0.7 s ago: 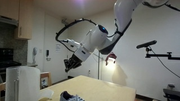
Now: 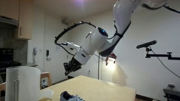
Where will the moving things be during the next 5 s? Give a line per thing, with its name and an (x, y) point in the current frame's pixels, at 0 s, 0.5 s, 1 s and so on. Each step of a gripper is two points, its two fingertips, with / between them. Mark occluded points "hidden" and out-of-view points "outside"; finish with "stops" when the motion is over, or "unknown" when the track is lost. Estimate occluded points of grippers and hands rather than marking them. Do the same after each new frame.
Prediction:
gripper: (65, 74)/(66, 74) (70, 86)/(70, 86) (73, 97)/(73, 97) (70, 90)/(70, 90) (72, 87)/(73, 87) (78, 90)/(78, 90) (78, 94)/(79, 94) outside outside (78, 100)/(78, 100) (78, 99)/(78, 99)

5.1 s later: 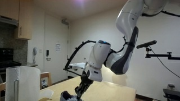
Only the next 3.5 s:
light grey shoelace: (75, 98) (75, 98) (75, 98) (75, 98) (73, 97) (69, 95) (68, 96) (67, 97)
gripper: (78, 99)/(78, 99) (78, 97)/(78, 97) (77, 97)/(77, 97) (75, 98)/(75, 98) (72, 96)/(72, 96) (66, 91)/(66, 91) (55, 79)/(55, 79) (53, 64)/(53, 64)

